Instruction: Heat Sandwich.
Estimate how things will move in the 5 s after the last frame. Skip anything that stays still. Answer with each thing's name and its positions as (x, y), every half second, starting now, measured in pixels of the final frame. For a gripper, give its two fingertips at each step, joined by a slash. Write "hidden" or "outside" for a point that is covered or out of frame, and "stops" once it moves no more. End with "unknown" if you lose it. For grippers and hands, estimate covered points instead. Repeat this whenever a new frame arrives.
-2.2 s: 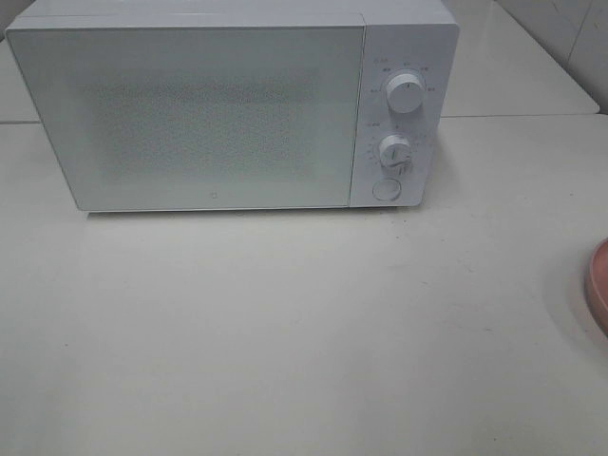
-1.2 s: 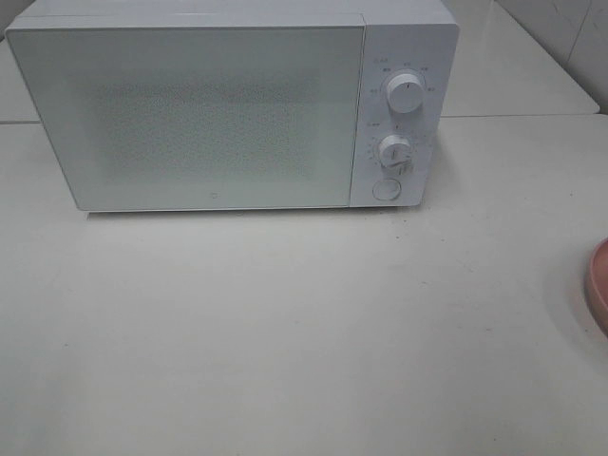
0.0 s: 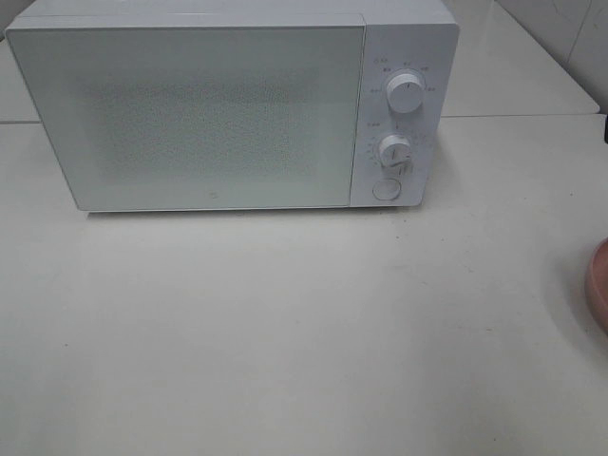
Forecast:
black robot gripper: outside (569, 89)/(574, 92) (531, 101)/(539, 102) (482, 132)/(491, 134) (438, 175)/(447, 177) (409, 202)/(417, 204) (427, 186)/(435, 192) (426, 197)/(431, 204) (425, 208)/(427, 216) (421, 213)/(421, 222) (406, 198)/(406, 206)

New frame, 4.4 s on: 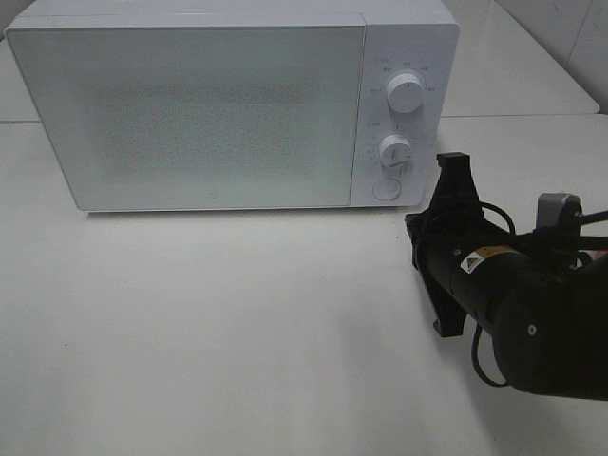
white microwave door: (199, 118) (199, 118) (199, 118) (199, 118) (199, 121) (198, 130) (143, 195) (107, 219) stops
black robot gripper: (424, 217)/(424, 225) (409, 201)/(409, 209) (396, 188)/(396, 195) (391, 186)/(391, 193) (387, 185)/(387, 192) (384, 184)/(384, 191) (384, 184)/(384, 191) (386, 183)/(386, 190) (396, 184)/(396, 191) (401, 189)/(402, 197) (400, 200)/(404, 209)

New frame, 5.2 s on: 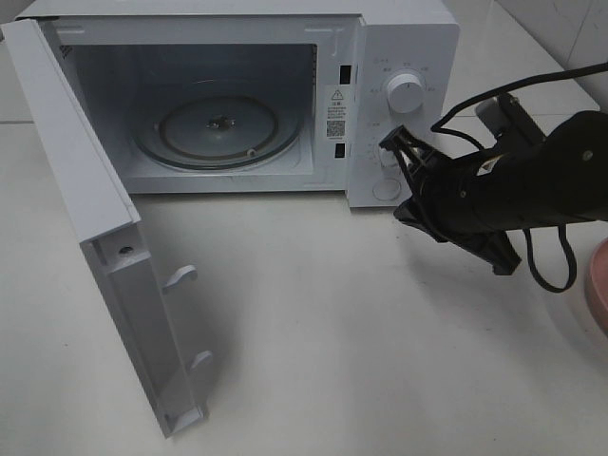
black robot gripper: (396, 209)/(401, 216) (400, 287)/(409, 291) (437, 321)/(456, 309) (465, 321)/(511, 290) (508, 311)/(554, 279) (557, 299)/(592, 271) (570, 302)/(606, 274) (560, 314)/(605, 284) (557, 323)/(605, 293) (596, 321)/(606, 310) (600, 321)/(606, 309)

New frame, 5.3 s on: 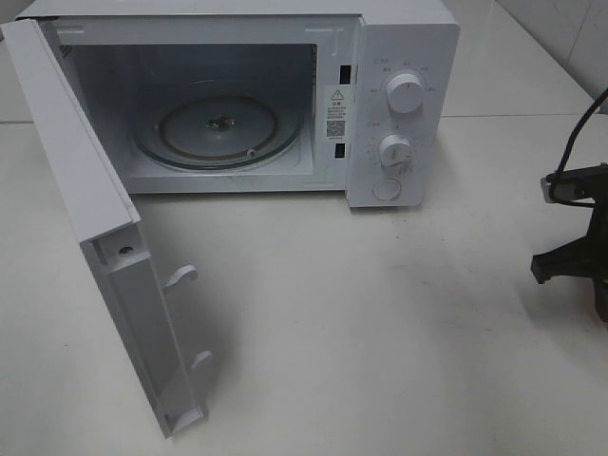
pink plate: hidden hidden hidden (605, 274) (587, 264) (542, 256) (497, 246) (447, 236) (379, 228) (343, 221) (314, 216)
sandwich: hidden hidden hidden hidden (597, 259) (558, 249) (510, 236) (458, 224) (391, 211) (360, 204) (332, 199)
black robot gripper: (603, 320)/(606, 309) (604, 312)/(606, 302) (602, 303)/(606, 293) (569, 307)/(580, 294) (528, 321)/(540, 306) (502, 320)/(511, 303) (471, 312)/(477, 295) (439, 305)/(442, 288) (401, 303)/(401, 286) (383, 299)/(380, 282) (371, 286)/(365, 270)

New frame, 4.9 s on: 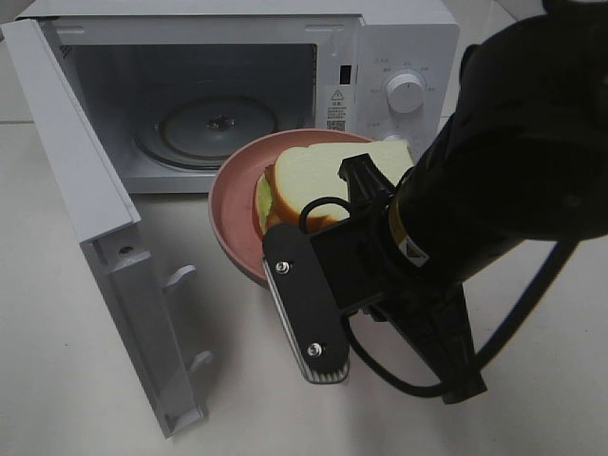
pink plate: (318, 215) (298, 222) (303, 213) (291, 210) (265, 196) (230, 176) (210, 164) (200, 148) (190, 136) (185, 127) (181, 122)
sandwich: (337, 198) (313, 203) (316, 196) (304, 193) (278, 180) (245, 162) (227, 152) (216, 137) (205, 127) (200, 119) (198, 115)
black robot gripper: (372, 287)/(367, 271) (366, 280)/(358, 265) (374, 267)/(365, 253) (363, 264)/(355, 249) (334, 245)/(326, 232) (290, 219)/(284, 208) (265, 205)/(260, 194) (250, 186)/(246, 176) (233, 172)/(230, 161) (221, 163)/(219, 153) (211, 158)/(210, 147)

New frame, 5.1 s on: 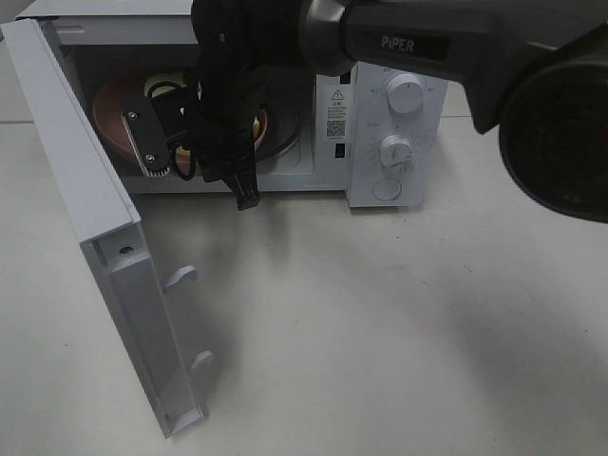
pink plate: (181, 122) (195, 116) (202, 118) (207, 121) (205, 125) stops
sandwich: (198, 114) (209, 107) (214, 109) (218, 111) stops
black robot gripper: (209, 157)/(208, 146) (219, 152)/(218, 142) (224, 154)/(223, 144) (227, 157)/(228, 144) (223, 169)/(226, 136) (221, 171)/(226, 132) (230, 172)/(235, 133) (250, 178)/(256, 138) (275, 192)/(284, 150) (299, 205)/(312, 162) (319, 217)/(334, 171)

